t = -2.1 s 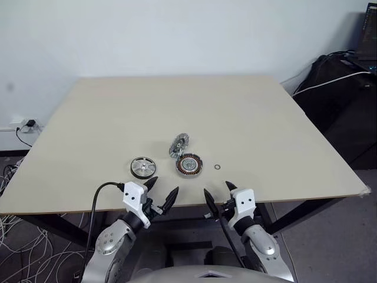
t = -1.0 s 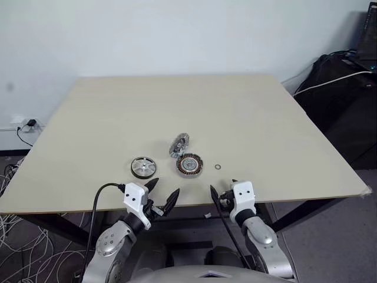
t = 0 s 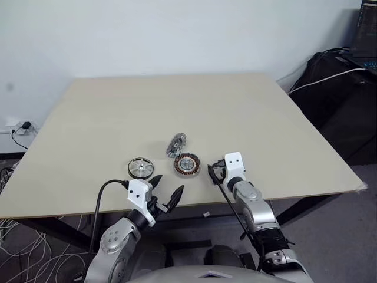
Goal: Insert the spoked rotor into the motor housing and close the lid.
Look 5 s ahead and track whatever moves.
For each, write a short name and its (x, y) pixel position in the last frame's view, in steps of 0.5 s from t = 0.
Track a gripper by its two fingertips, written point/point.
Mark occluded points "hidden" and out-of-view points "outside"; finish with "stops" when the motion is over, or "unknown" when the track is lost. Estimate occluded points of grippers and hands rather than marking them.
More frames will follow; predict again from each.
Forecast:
right gripper: (208, 165)/(225, 162) (209, 166)/(222, 163) (211, 167)/(218, 165) (211, 165)/(216, 163) (201, 157)/(207, 155) (184, 162)/(189, 160) (183, 165)/(187, 162) (184, 163)/(189, 160) (185, 161)/(190, 158) (183, 163)/(188, 160) (183, 164)/(188, 161)

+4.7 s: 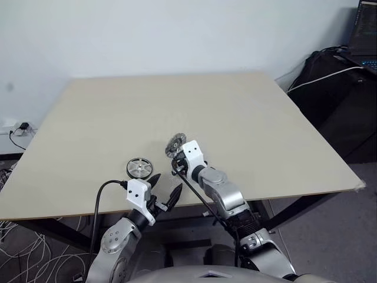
spoked rotor: (140, 169) (140, 169) (140, 169) (140, 169) (140, 169) (140, 168) (141, 168) (144, 166) (148, 165) (146, 165) (142, 165)
round metal motor lid: (176, 145) (176, 145) (176, 145) (176, 145) (176, 145) (176, 145) (177, 145) (180, 145) (184, 144) (183, 144) (180, 145)
left gripper: (161, 173)/(182, 183) (161, 174)/(182, 183) (161, 174)/(183, 183) (161, 175)/(182, 185) (157, 177)/(178, 185) (144, 179)/(162, 180) (132, 181)/(145, 174) (133, 178)/(142, 169) (139, 173)/(143, 166) (144, 171)/(147, 162) (143, 170)/(145, 164)
right gripper: (183, 163)/(187, 161) (183, 164)/(188, 161) (183, 164)/(189, 161) (183, 165)/(192, 160) (187, 165)/(198, 160) (194, 165)/(207, 160) (200, 165)/(215, 160) (201, 166)/(217, 161) (200, 167)/(216, 162) stops

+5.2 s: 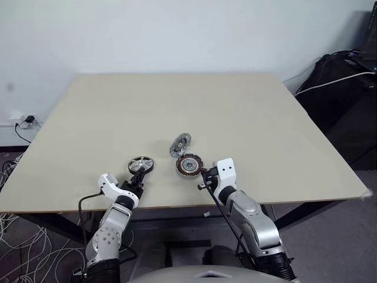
spoked rotor: (141, 165) (141, 163) (159, 165) (178, 167) (183, 165) (185, 161) (186, 160) (188, 160) (188, 162) stops
left gripper: (141, 171)/(143, 167) (140, 172)/(141, 168) (154, 176)/(156, 172) (174, 177)/(175, 173) (177, 175)/(178, 171) (179, 171)/(180, 167) (182, 170)/(183, 166) (183, 170)/(184, 166) (184, 170)/(188, 162) (178, 167)/(181, 157) (176, 177)/(178, 170)
right gripper: (201, 169)/(216, 164) (201, 169)/(217, 164) (201, 171)/(217, 166) (200, 175)/(215, 169) (197, 177)/(212, 171) (197, 177)/(212, 171) (197, 177)/(211, 171) (197, 177)/(211, 171) (197, 177)/(212, 171) (198, 176)/(213, 170) (198, 170)/(213, 165)

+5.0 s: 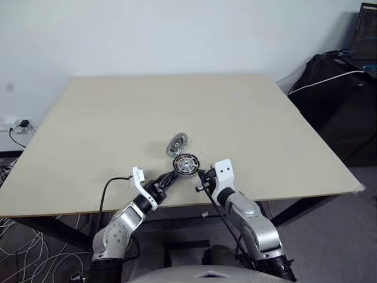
spoked rotor: (186, 164) (186, 164) (186, 164) (186, 164) (186, 164) (187, 164) (187, 164) (188, 164) (191, 163) (198, 165) (203, 166)
motor housing with copper coils: (186, 166) (186, 166) (186, 166) (186, 166) (186, 166) (187, 166) (187, 166) (188, 166) (191, 165) (197, 167) (202, 168)
round metal motor lid: (177, 145) (177, 145) (177, 145) (177, 145) (177, 145) (177, 145) (177, 145) (181, 145) (188, 145) (203, 146) (219, 148)
left gripper: (176, 177)/(178, 170) (170, 175)/(172, 170) (166, 173)/(169, 170) (168, 174)/(171, 171) (169, 175)/(172, 172) (170, 176)/(173, 173) (171, 177)/(174, 174) stops
right gripper: (198, 170)/(213, 165) (188, 163)/(198, 158) (182, 159)/(188, 156) (184, 164)/(188, 161) (186, 167)/(191, 162) (185, 170)/(190, 160) (183, 172)/(189, 157) (183, 173)/(190, 156) (185, 172)/(194, 155) (190, 172)/(198, 153) (191, 170)/(197, 149)

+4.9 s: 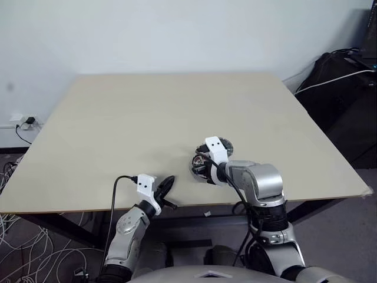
spoked rotor: (203, 166) (200, 167) (197, 169) (195, 170) (196, 170) (200, 170) (201, 170) (202, 170) (201, 172) (198, 171) (198, 168)
motor housing with copper coils: (203, 168) (200, 169) (197, 171) (195, 172) (196, 172) (200, 172) (201, 172) (202, 172) (200, 174) (198, 173) (198, 170)
round metal motor lid: (220, 148) (216, 150) (212, 151) (208, 152) (209, 152) (212, 153) (213, 153) (216, 155) (221, 161) (223, 165) (221, 162)
right gripper: (192, 170)/(197, 149) (187, 170)/(194, 148) (182, 169)/(191, 147) (173, 171)/(181, 150) (178, 184)/(177, 168) (201, 183)/(202, 165) (208, 182)/(210, 165) (207, 182)/(209, 163) (201, 184)/(204, 163) (195, 183)/(201, 161) (192, 179)/(199, 158)

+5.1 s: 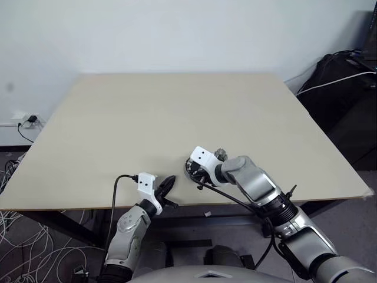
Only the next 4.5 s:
spoked rotor: (199, 167) (194, 172) (194, 171) (194, 171) (193, 171) (193, 171) (190, 171) (188, 171) (189, 172) (191, 173)
motor housing with copper coils: (198, 169) (194, 173) (194, 172) (194, 173) (193, 173) (193, 173) (190, 172) (188, 173) (189, 173) (191, 175)
round metal motor lid: (220, 162) (216, 163) (213, 163) (213, 164) (212, 164) (212, 164) (206, 163) stops
right gripper: (192, 179)/(199, 157) (188, 186)/(194, 162) (171, 182)/(176, 164) (162, 154)/(167, 144) (214, 151)/(224, 139) (213, 173)/(228, 162) (201, 173)/(215, 161) (193, 179)/(208, 165) (197, 183)/(212, 170) (207, 183)/(223, 172)

